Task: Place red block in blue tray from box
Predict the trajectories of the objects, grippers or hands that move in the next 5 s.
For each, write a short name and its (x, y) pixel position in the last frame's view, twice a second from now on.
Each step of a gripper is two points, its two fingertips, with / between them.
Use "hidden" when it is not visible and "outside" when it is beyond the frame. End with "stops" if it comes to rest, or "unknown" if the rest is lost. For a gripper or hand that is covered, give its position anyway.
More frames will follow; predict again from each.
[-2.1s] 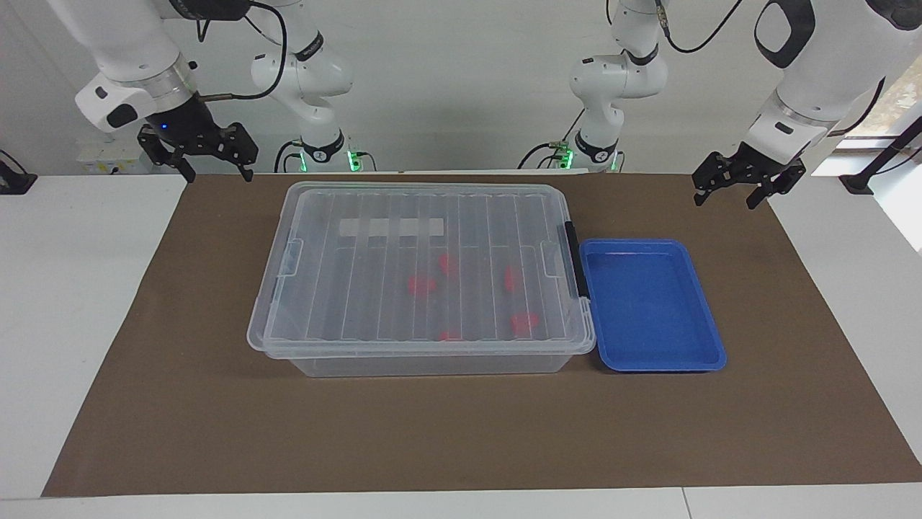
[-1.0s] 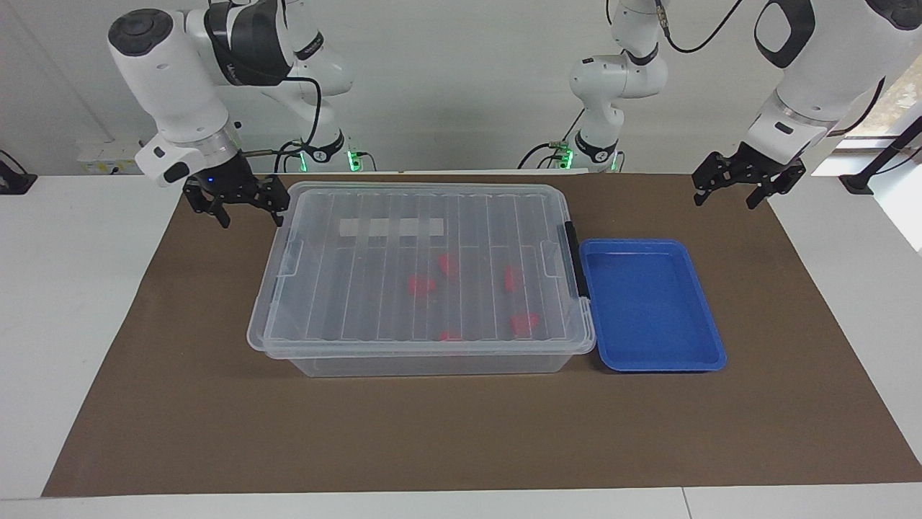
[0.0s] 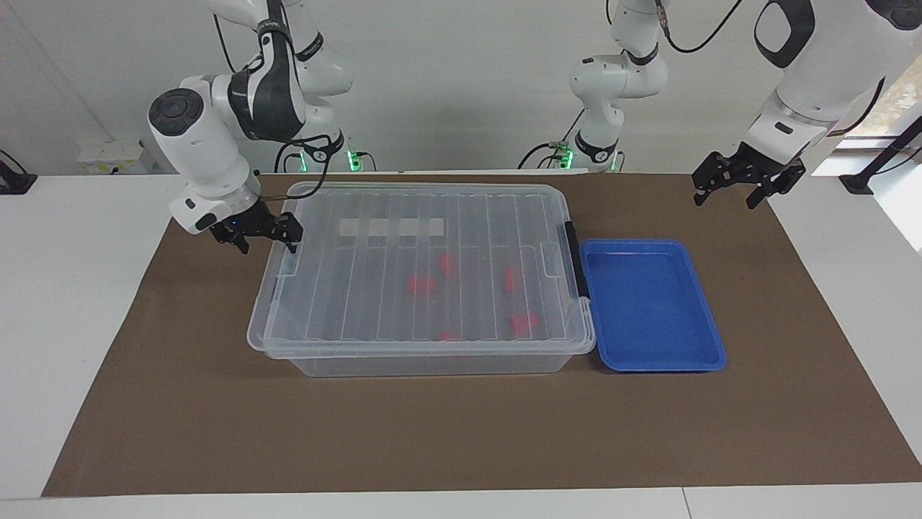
clear plastic box lid: (424, 265) (400, 265) (370, 265) (340, 263) (319, 262) stops
red block: (511, 278) (511, 278) (511, 278) (511, 278) (511, 278) (511, 278) (511, 278) (511, 278) (511, 278) (511, 276) (561, 226)
robot's left gripper: (703, 200)/(753, 202) (703, 200)/(752, 202) (693, 200)/(743, 203) (607, 211)/(655, 212) (536, 221)/(581, 221) (503, 251)/(544, 250) (500, 271)/(538, 269) (494, 279)/(531, 278) (504, 280)/(519, 279) (507, 272)/(521, 271) (550, 218)/(566, 216)
robot's right gripper: (248, 250)/(292, 249) (222, 248)/(265, 249) (198, 249)/(242, 249) (164, 248)/(209, 247) (145, 246)/(192, 244) (140, 245)/(187, 243) (138, 245)/(187, 242) (178, 213)/(230, 210) (193, 170)/(246, 168) (193, 172)/(246, 170) (185, 173)/(237, 171)

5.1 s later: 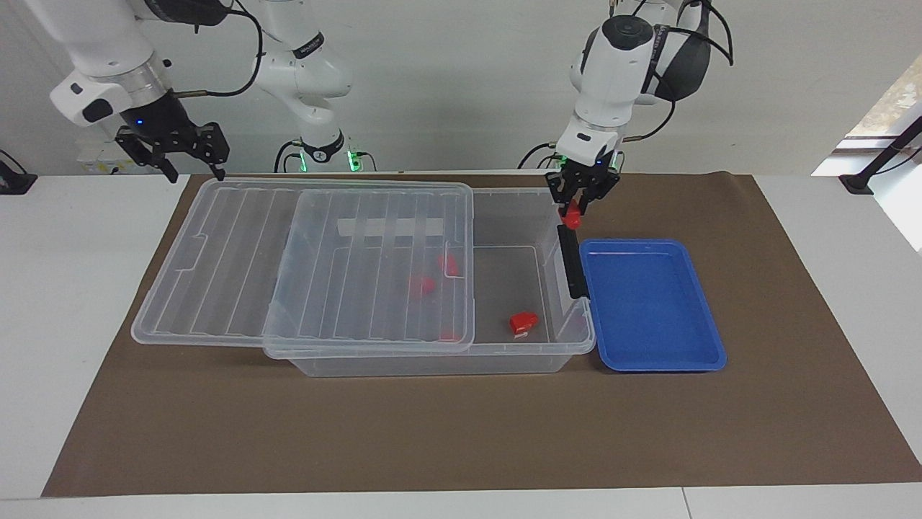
clear plastic box lid: (313, 261) (313, 261) (313, 261) (313, 261) (329, 263) (361, 265) (394, 265) (417, 265) (424, 265) stops
red block: (572, 215) (657, 238) (660, 279) (649, 300) stops
robot's left gripper: (564, 215)/(580, 214) (658, 233)/(674, 233) (661, 279)/(676, 280) (643, 301)/(657, 302) (637, 302)/(667, 302) (657, 270)/(702, 271) (680, 217)/(730, 218) (700, 207)/(749, 206) (707, 204)/(755, 201) stops
robot's right gripper: (175, 177)/(221, 175) (131, 208)/(135, 208) (133, 241)/(134, 241) (162, 250)/(162, 250) (182, 253)/(182, 253) (209, 257)/(210, 257) (245, 260)/(245, 260) (264, 259)/(265, 259) (266, 259)/(266, 259) (241, 242)/(270, 241) (190, 193)/(242, 194)

